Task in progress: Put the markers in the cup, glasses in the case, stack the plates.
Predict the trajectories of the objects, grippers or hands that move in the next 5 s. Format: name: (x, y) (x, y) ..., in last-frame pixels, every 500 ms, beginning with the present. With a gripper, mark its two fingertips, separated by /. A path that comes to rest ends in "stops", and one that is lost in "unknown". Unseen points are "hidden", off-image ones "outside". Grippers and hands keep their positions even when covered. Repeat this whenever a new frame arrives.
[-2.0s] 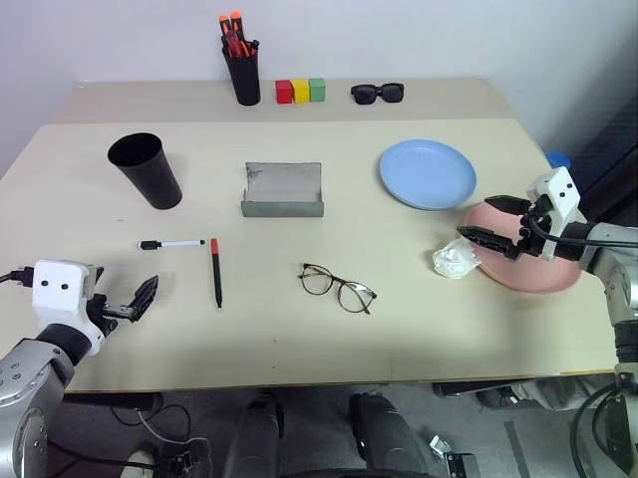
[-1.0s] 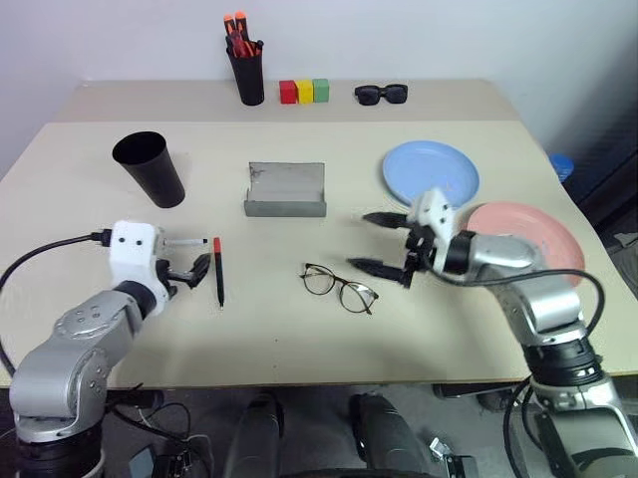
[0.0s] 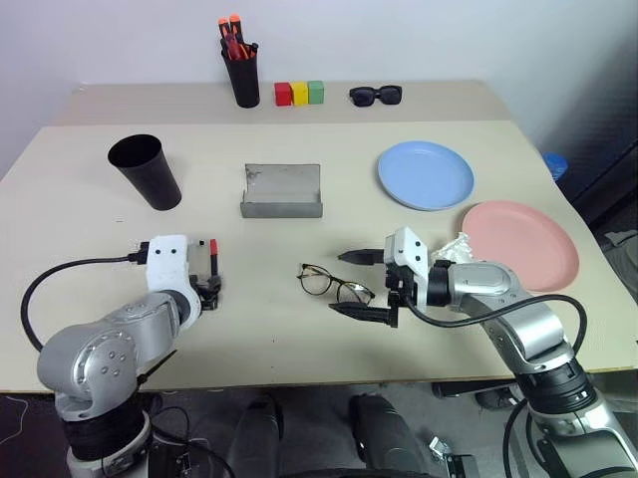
black pen with red cap: (216, 273) (186, 222) (73, 73) (108, 88) (116, 103) hidden (149, 178) stops
white marker with black cap: (171, 244) (120, 243) (120, 243) (120, 243) (120, 243) (120, 243) (120, 243) hidden hidden hidden (17, 48)
left gripper: (216, 280)/(208, 279) (190, 235)/(182, 234) (85, 89)/(75, 91) (120, 102)/(111, 105) (128, 117)/(119, 119) (143, 121)/(104, 131) (70, 122)/(25, 162) (80, 188)/(39, 222) (118, 228)/(98, 247) (91, 184)/(83, 191) (49, 92)/(39, 99)
right gripper: (328, 305)/(337, 257) (322, 302)/(331, 255) (294, 269)/(309, 221) (259, 216)/(288, 172) (264, 195)/(297, 157) (264, 190)/(298, 154) (264, 192)/(299, 156) (269, 198)/(302, 162) (276, 207)/(306, 170) (279, 222)/(305, 182) (280, 244)/(301, 199)

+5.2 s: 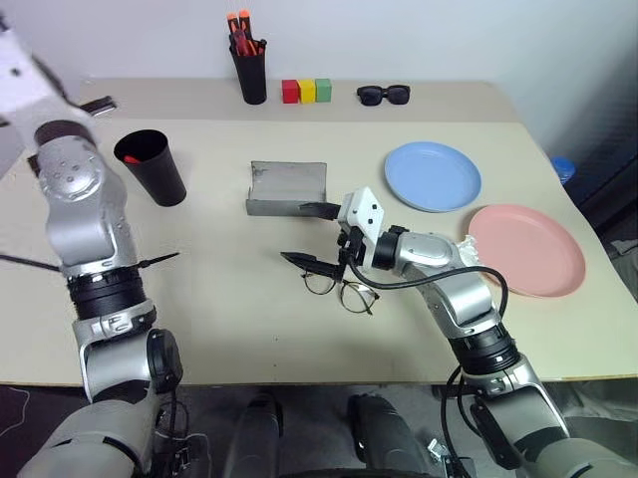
white marker with black cap: (17, 48) (78, 74) (106, 107) (118, 121) hidden hidden hidden hidden hidden hidden hidden
grey glasses case: (283, 190) (283, 190) (283, 190) (283, 190) (283, 190) (283, 190) (281, 195) (279, 200) (270, 219) (265, 241) (262, 240)
left gripper: (33, 56)/(22, 62) (87, 76)/(78, 81) (114, 109)/(105, 112) (130, 125)/(112, 129) (163, 132)/(124, 135) (277, 173)/(232, 156) (276, 196)/(248, 184) (276, 219)/(263, 212) (263, 246)/(259, 235) (257, 270)/(254, 245) (260, 289)/(255, 257)
right gripper: (280, 253)/(299, 206) (280, 238)/(302, 194) (283, 224)/(308, 182) (283, 219)/(310, 178) (290, 223)/(316, 181) (344, 243)/(361, 201) (360, 252)/(379, 210) (376, 261)/(397, 219) (373, 275)/(390, 232) (352, 299)/(364, 255) (337, 300)/(351, 258)

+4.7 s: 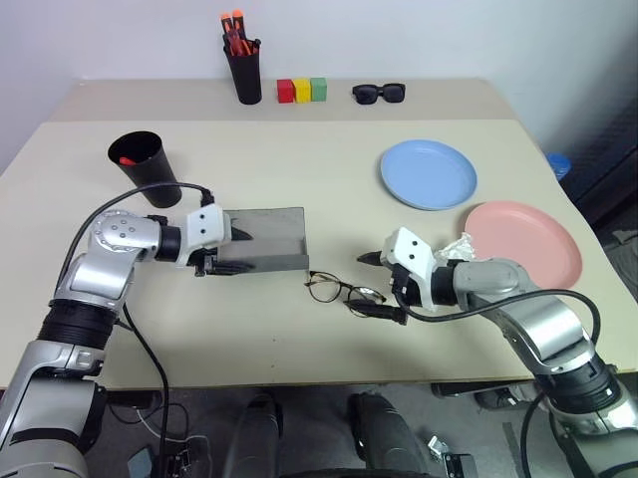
round thin-framed eyeglasses: (345, 293) (345, 293) (347, 286) (349, 285) (349, 285) (348, 270) (318, 231) (229, 218) (259, 249) stops
left gripper: (256, 266)/(253, 238) (263, 305)/(256, 270) (279, 321)/(268, 287) (280, 325)/(266, 293) (288, 324)/(274, 291) (283, 321)/(267, 289) (250, 308)/(230, 282) (227, 305)/(203, 282) (217, 302)/(192, 280) (235, 228)/(220, 216) (256, 180)/(250, 177)
right gripper: (343, 303)/(356, 259) (333, 299)/(348, 257) (341, 280)/(347, 269) (340, 293)/(352, 259) (345, 285)/(355, 261) (345, 263)/(349, 258) (318, 222)/(322, 217) (236, 211)/(240, 206) (265, 240)/(266, 226) (293, 257)/(297, 230) (327, 273)/(333, 235)

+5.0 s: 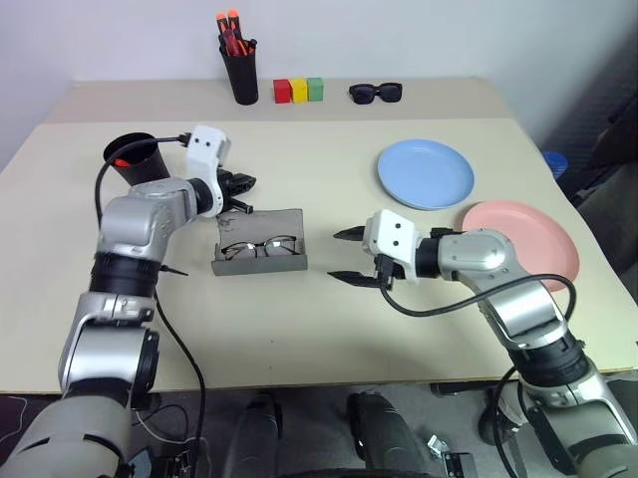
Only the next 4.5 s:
grey glasses case: (262, 240) (256, 261) (250, 283) stops
blue plate: (428, 174) (428, 174) (428, 174) (428, 174) (451, 183) (503, 210) (532, 239) (529, 241) stops
crumpled white tissue: (456, 258) (456, 258) (456, 258) (456, 258) (456, 258) (456, 258) (456, 258) (462, 250) (468, 243) (501, 242)
left gripper: (256, 180)/(250, 177) (254, 217)/(249, 213) (253, 254)/(248, 250) (278, 258)/(275, 254) (303, 265)/(301, 261) (321, 268)/(318, 264) (334, 272)/(331, 268) (331, 277)/(328, 273) (328, 282)/(325, 278) (321, 274)/(317, 270)
right gripper: (327, 273)/(333, 235) (348, 255)/(359, 222) (370, 237)/(386, 209) (396, 218)/(409, 200) (427, 218)/(439, 204) (469, 244)/(487, 223) (493, 264)/(521, 231) (473, 254)/(490, 234) (452, 244)/(460, 237) (477, 223)/(496, 204)

